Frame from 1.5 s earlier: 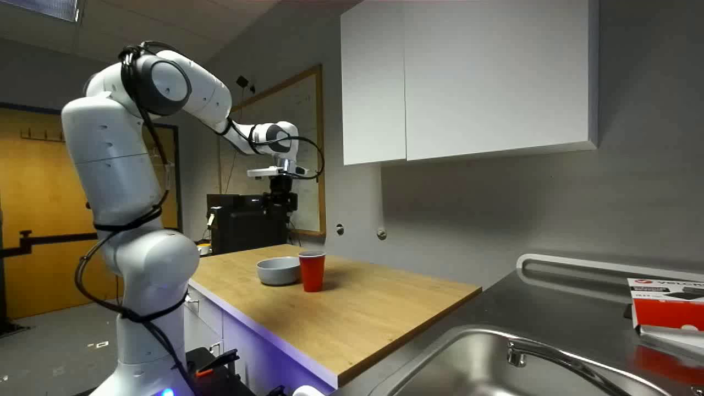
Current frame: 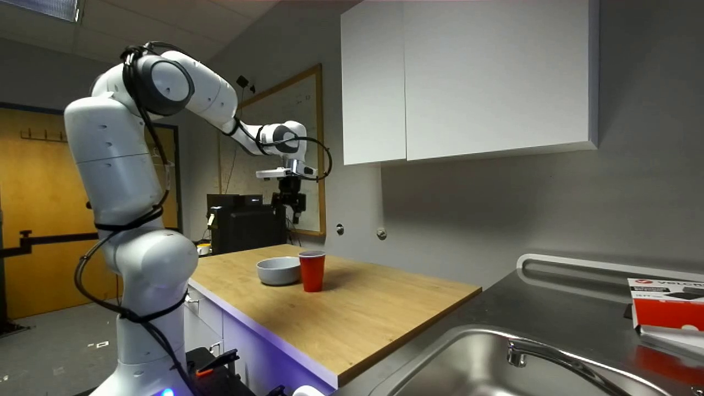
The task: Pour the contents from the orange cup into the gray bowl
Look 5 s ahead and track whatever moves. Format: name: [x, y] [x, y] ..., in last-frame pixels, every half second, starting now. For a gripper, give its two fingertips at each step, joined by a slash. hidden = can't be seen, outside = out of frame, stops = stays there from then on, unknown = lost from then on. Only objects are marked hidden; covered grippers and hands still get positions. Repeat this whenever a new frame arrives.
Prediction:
orange-red plastic cup: [312, 271] [312, 271] [312, 271] [312, 271] [312, 271] [313, 267] [311, 259] [308, 248] [306, 235] [302, 227] [299, 221]
gripper: [295, 223]/[278, 222] [315, 230]/[300, 227] [323, 247]/[311, 242] [323, 261]/[312, 254] [321, 267]/[316, 262] [320, 262]/[319, 261] [315, 252]/[314, 252] [310, 237]/[310, 238] [300, 224]/[300, 225] [297, 218]/[297, 219] [290, 215]/[290, 216]

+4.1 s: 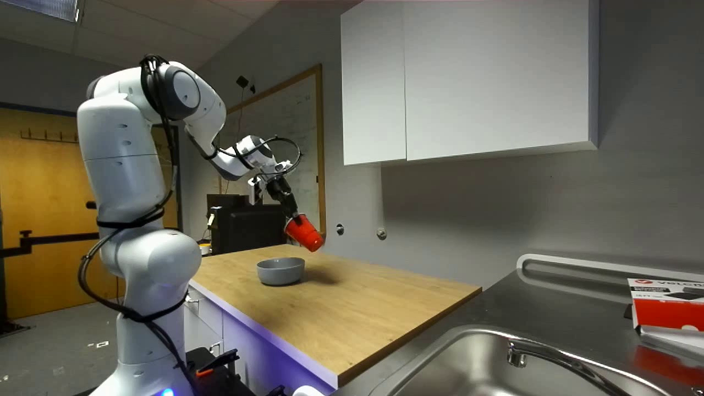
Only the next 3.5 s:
orange-red plastic cup: [305, 232] [301, 226] [298, 220] [295, 213] [298, 203] stops
gripper: [300, 222]/[300, 222] [295, 218]/[295, 219] [289, 212]/[289, 213] [286, 201]/[287, 203] [288, 191]/[288, 192] [289, 189]/[290, 190] [292, 191]/[293, 192] [292, 197]/[293, 198]

